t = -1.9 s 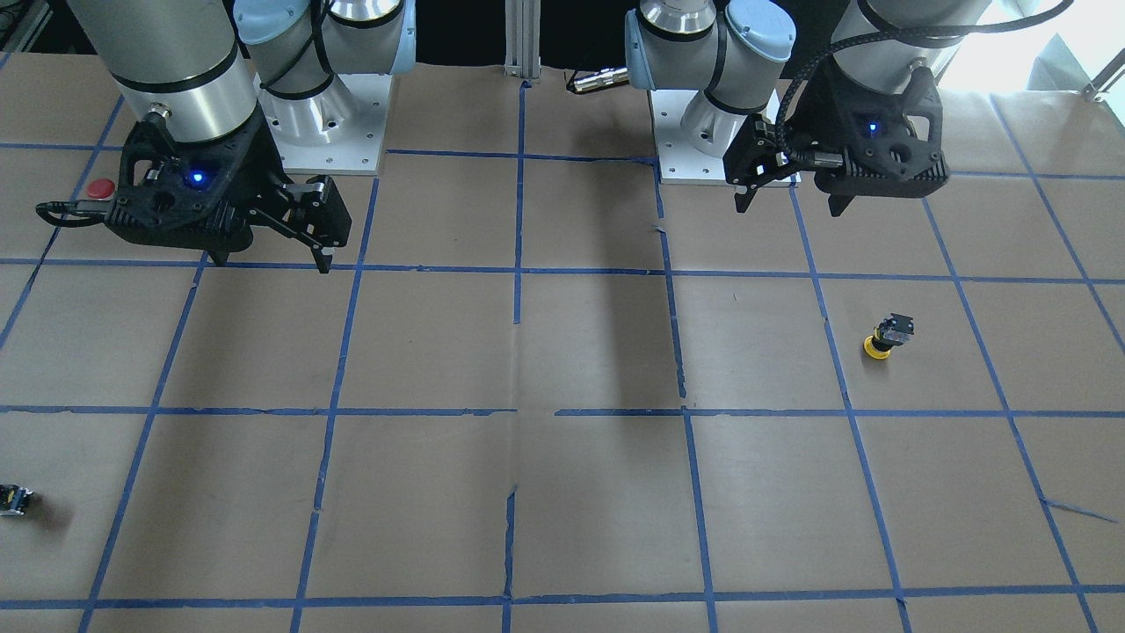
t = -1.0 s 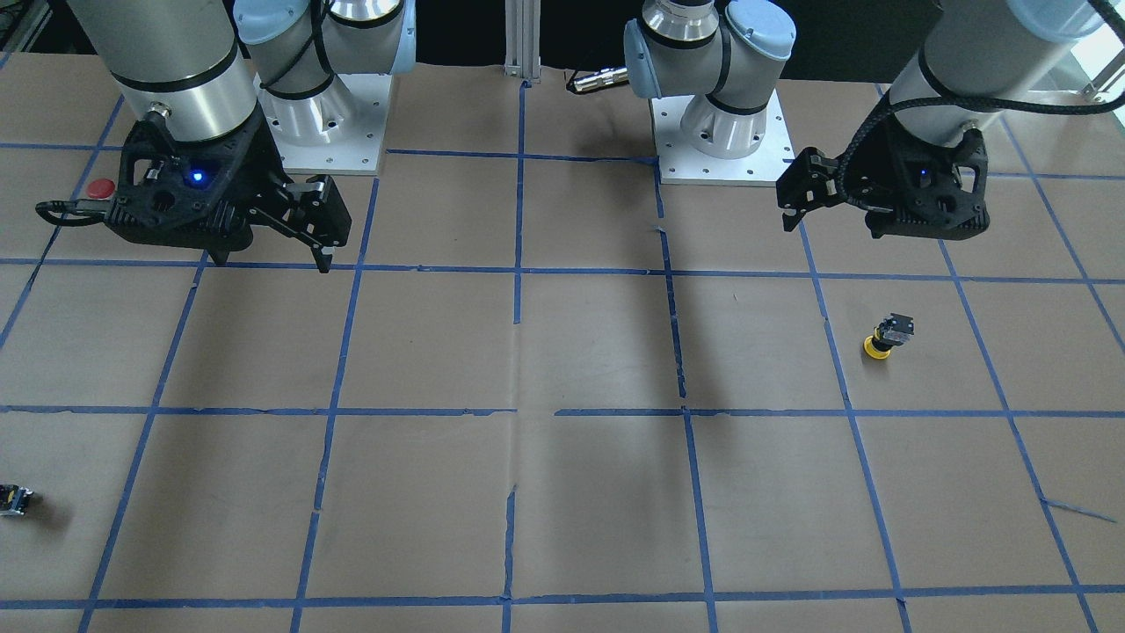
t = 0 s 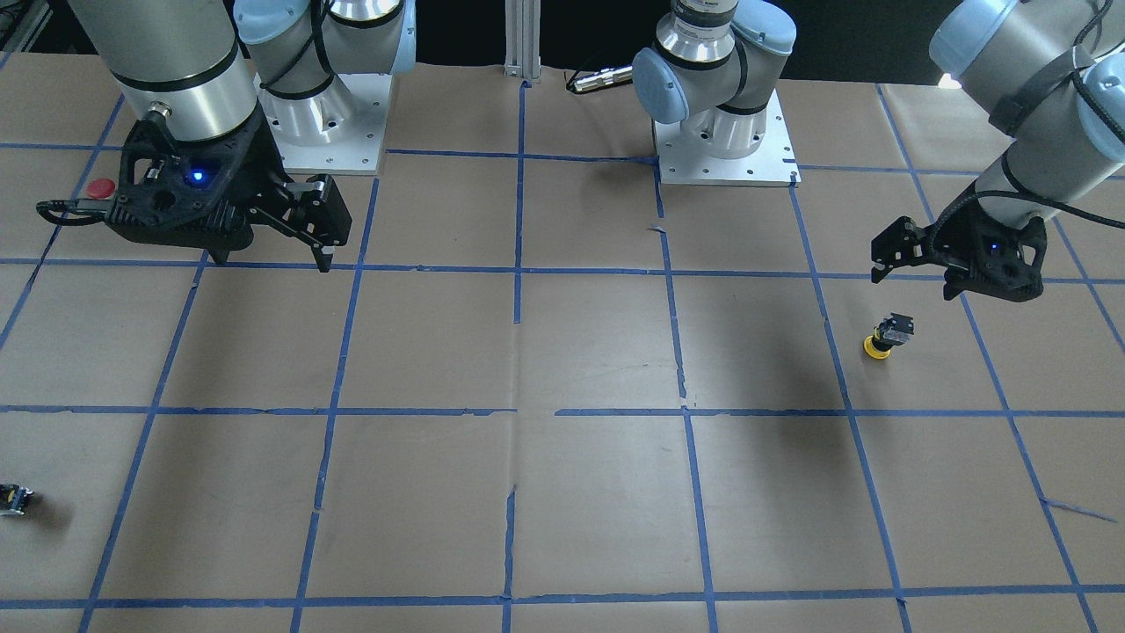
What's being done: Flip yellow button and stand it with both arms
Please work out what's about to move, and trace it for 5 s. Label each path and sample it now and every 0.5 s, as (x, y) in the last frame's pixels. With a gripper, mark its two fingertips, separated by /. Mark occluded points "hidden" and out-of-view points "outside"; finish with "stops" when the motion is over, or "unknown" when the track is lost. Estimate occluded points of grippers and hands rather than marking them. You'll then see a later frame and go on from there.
yellow push button: (888, 336) (888, 336) (888, 336) (888, 336) (870, 332) (844, 326) (818, 320) (730, 277) (603, 210) (514, 158) (482, 127)
robot's left gripper: (940, 293)/(873, 277) (946, 322)/(884, 305) (933, 327)/(877, 311) (923, 329)/(872, 318) (909, 330)/(873, 323) (906, 332)/(881, 326) (872, 322)/(848, 311) (748, 280)/(733, 263) (612, 229)/(602, 205) (516, 150)/(510, 116) (494, 131)/(491, 97)
robot's right gripper: (321, 268)/(226, 261) (321, 269)/(226, 262) (321, 268)/(226, 262) (321, 269)/(226, 262) (321, 268)/(226, 261) (321, 269)/(226, 262) (317, 268)/(222, 260) (291, 245)/(197, 234) (247, 231)/(171, 214) (260, 264)/(202, 240) (307, 269)/(283, 220)

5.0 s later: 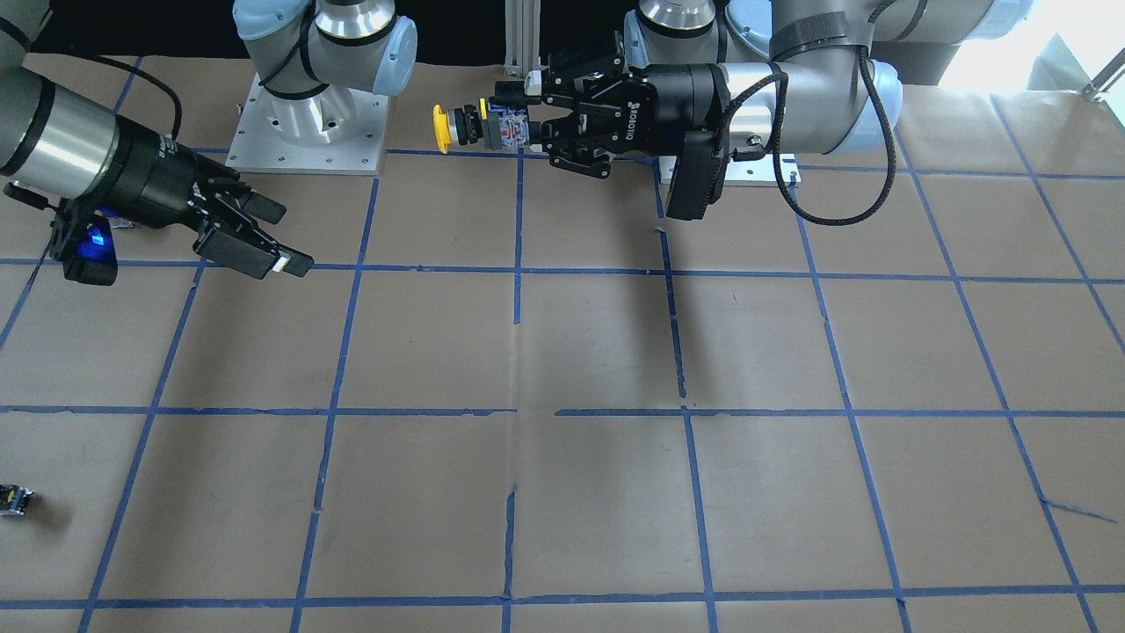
yellow push button: (482, 127) (482, 130) (481, 131) (481, 129) (480, 127) (475, 129) (465, 135) (456, 140) (394, 171) (317, 213) (234, 268)
robot's left gripper: (494, 131)/(491, 97) (493, 134)/(490, 101) (492, 133)/(490, 100) (491, 133)/(490, 99) (491, 132)/(490, 98) (491, 132)/(490, 98) (492, 136)/(491, 93) (508, 150)/(506, 81) (570, 193)/(552, 131) (656, 264)/(612, 223) (787, 278)/(718, 254)
robot's right gripper: (307, 269)/(282, 221) (362, 214)/(364, 149) (442, 157)/(437, 90) (449, 155)/(446, 89) (447, 157)/(445, 93) (453, 153)/(452, 112) (455, 150)/(454, 123) (432, 165)/(432, 138) (360, 190)/(361, 162) (292, 227)/(292, 196) (216, 280)/(212, 248)

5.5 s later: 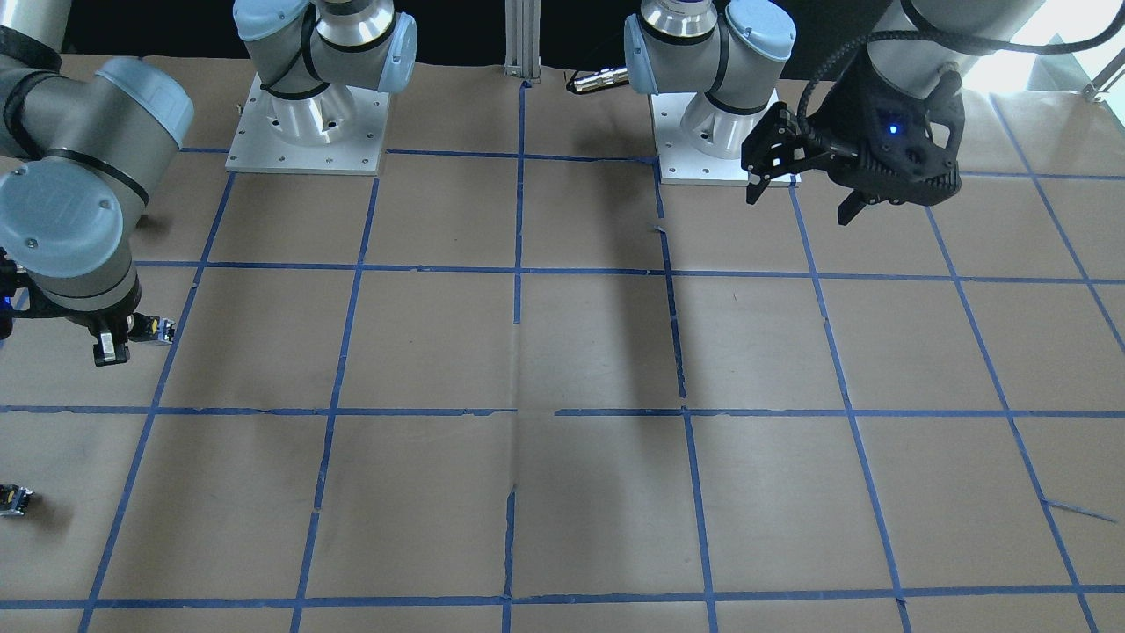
yellow push button: (142, 329) (117, 325) (93, 321) (73, 318) (52, 315) stops
robot's left gripper: (835, 219)/(752, 200) (832, 196)/(748, 176) (832, 191)/(747, 172) stops
robot's right gripper: (113, 342)/(109, 311) (93, 336)/(91, 308) (57, 327)/(57, 300) (26, 324)/(26, 297) (10, 338)/(9, 288) outside outside (0, 295)/outside (164, 254)/(83, 215) (316, 221)/(225, 208) (347, 213)/(254, 211)

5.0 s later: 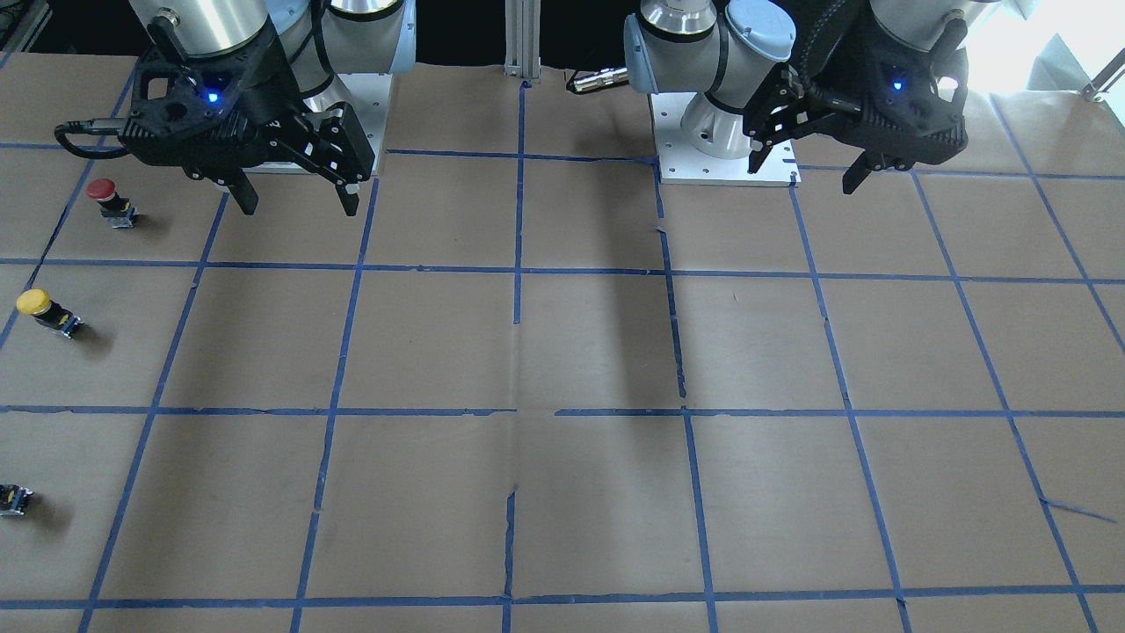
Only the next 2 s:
robot's right gripper: (347, 213)/(254, 211) (329, 209)/(230, 216) stops

